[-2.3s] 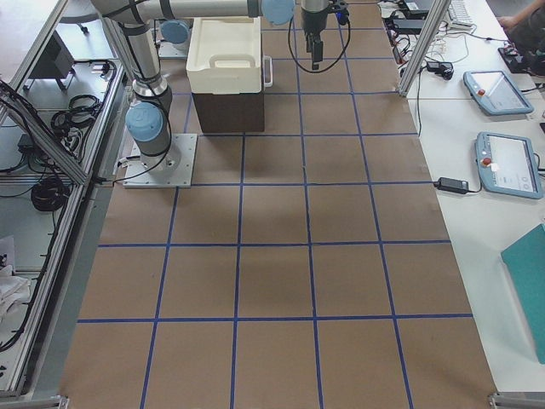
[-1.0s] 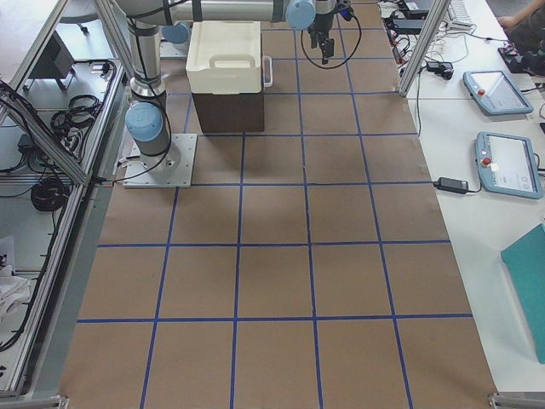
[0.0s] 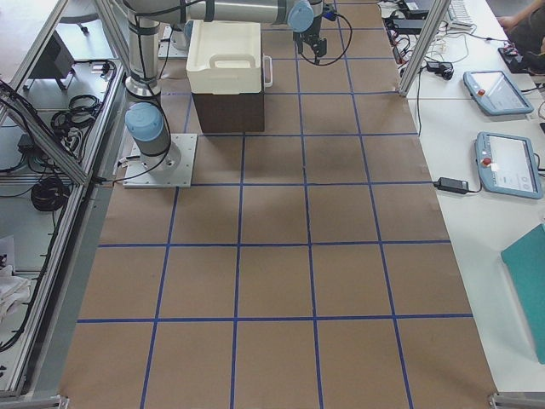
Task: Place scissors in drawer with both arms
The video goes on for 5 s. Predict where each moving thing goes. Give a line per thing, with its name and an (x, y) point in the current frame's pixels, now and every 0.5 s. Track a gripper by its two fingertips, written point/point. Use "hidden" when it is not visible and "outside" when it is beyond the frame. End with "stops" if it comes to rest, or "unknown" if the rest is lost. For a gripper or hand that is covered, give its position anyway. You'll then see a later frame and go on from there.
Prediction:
robot's left gripper: outside outside outside outside (284, 0)/(269, 1) (284, 3)/(269, 2) (281, 10)/(265, 10) (279, 14)/(264, 13) (278, 15)/(263, 14) (278, 17)/(263, 16) (274, 18)/(268, 17)
robot's right gripper: (301, 54)/(316, 64) (296, 58)/(315, 64) (291, 57)/(312, 62) (286, 60)/(307, 64) (277, 59)/(299, 64) (271, 64)/(292, 71) (272, 67)/(292, 74) (271, 68)/(291, 75) (269, 70)/(288, 77) (268, 72)/(287, 80) (268, 74)/(287, 82)

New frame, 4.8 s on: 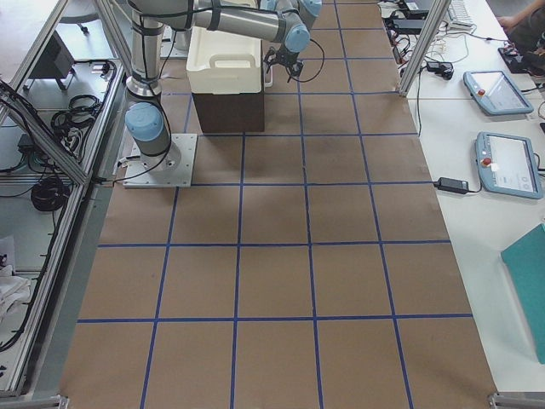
wooden drawer with white handle: (243, 76) (246, 76) (250, 76) (256, 76) (262, 76) (267, 76) (272, 77) (275, 77) (277, 77) (279, 77) (282, 77)
robot's left gripper: (276, 17)/(266, 17) (275, 17)/(268, 17) (277, 11)/(271, 11) outside outside outside outside (305, 3)/(297, 5) (302, 10)/(293, 11) (300, 13)/(292, 14) (300, 14)/(292, 15)
robot's right gripper: (268, 73)/(287, 81) (270, 75)/(289, 82) (275, 76)/(294, 82) (281, 74)/(301, 79) (288, 74)/(308, 78) (295, 75)/(315, 79) (300, 76)/(320, 79) (305, 79)/(325, 82) (306, 80)/(326, 83) (309, 78)/(330, 81) (312, 80)/(332, 82)

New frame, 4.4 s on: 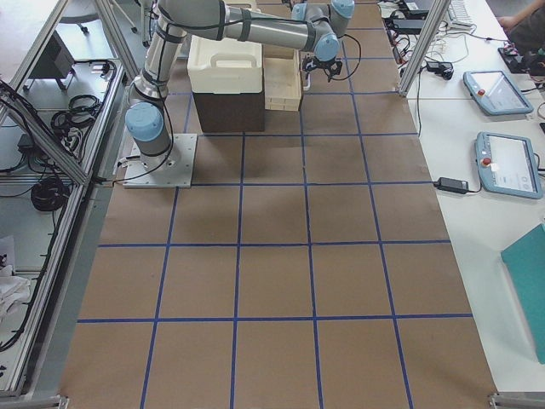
orange-handled scissors: hidden hidden hidden hidden (291, 22) hidden hidden hidden (283, 66) (281, 69) (277, 73)
robot's left gripper: (300, 13)/(292, 14) (300, 14)/(292, 15) (300, 15)/(292, 16) (300, 16)/(292, 17) (298, 19)/(290, 21) (295, 33)/(287, 34) (293, 49)/(284, 50) (290, 61)/(281, 61) (288, 68)/(280, 68) (284, 71)/(276, 71) (281, 73)/(273, 72)
robot's right gripper: (309, 78)/(329, 81) (311, 79)/(332, 82) (315, 79)/(336, 81) (320, 78)/(341, 79) (326, 83)/(350, 87) (321, 105)/(346, 114) (319, 104)/(338, 119) (318, 98)/(334, 115) (321, 97)/(332, 116) (328, 95)/(334, 113) (327, 92)/(330, 111)

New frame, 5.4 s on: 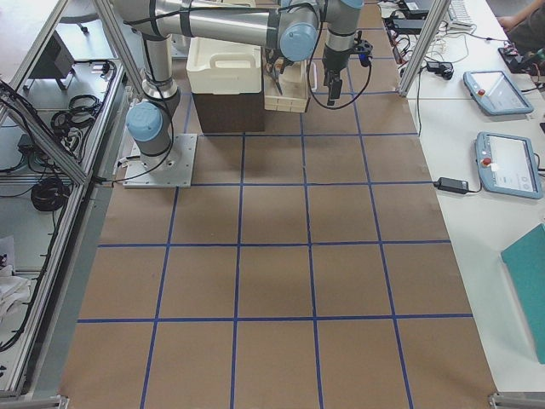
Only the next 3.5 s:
robot's left gripper: (280, 73)/(271, 72) (285, 71)/(267, 69) (288, 60)/(269, 60) (298, 29)/(280, 35) outside/(296, 3) outside outside outside
robot's right gripper: (327, 86)/(330, 104) (327, 83)/(330, 101) (323, 68)/(327, 85) (315, 54)/(320, 69) (310, 50)/(315, 65) stops

